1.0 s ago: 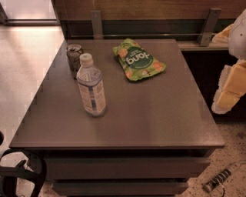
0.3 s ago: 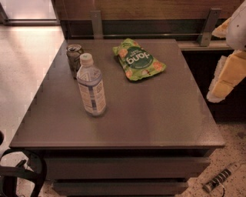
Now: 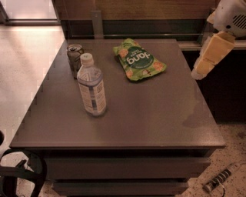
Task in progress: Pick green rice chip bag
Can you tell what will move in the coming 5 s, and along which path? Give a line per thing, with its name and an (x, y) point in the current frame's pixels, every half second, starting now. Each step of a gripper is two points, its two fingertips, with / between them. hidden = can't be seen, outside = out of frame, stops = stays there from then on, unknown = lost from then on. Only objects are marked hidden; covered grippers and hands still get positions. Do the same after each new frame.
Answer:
robot gripper: (196, 76)/(208, 20) (171, 54)/(197, 13) (149, 42)/(181, 12) (136, 43)/(167, 18) (128, 47)/(158, 24) (120, 57)/(150, 35) (116, 67)/(144, 45) (116, 71)/(141, 52) (120, 69)/(137, 55) (121, 68)/(135, 56) (122, 67)/(134, 57)

